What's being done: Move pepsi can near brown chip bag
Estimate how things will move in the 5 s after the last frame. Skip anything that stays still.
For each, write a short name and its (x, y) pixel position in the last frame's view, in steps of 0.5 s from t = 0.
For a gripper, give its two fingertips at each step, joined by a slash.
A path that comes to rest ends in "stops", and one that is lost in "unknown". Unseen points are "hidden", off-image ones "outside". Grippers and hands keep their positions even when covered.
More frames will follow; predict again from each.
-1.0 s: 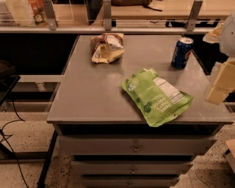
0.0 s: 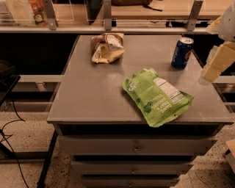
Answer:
robot gripper: (202, 82)/(207, 30) (208, 66)/(222, 22) (204, 60)/(224, 22) (196, 58)/(218, 25) (188, 56)/(212, 28) (180, 59)/(203, 34) (176, 61)/(197, 38) (175, 56)/(190, 43) (174, 54)/(187, 44) (173, 54)/(186, 44) (173, 53)/(185, 43)

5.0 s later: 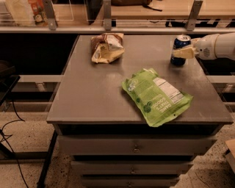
blue Pepsi can: (180, 50) (176, 47) (165, 37) (157, 36) (149, 40) (145, 41) (141, 42) (138, 43) (136, 44) (134, 46) (134, 46)
robot gripper: (173, 53)/(185, 43) (168, 50)/(180, 40) (158, 41)/(169, 30) (150, 39)/(161, 29) (143, 43)/(153, 33) (139, 44)/(149, 34) (135, 45)/(145, 35) (131, 46)/(141, 36) (130, 47)/(139, 37) (128, 49)/(139, 37) (129, 51)/(139, 35)

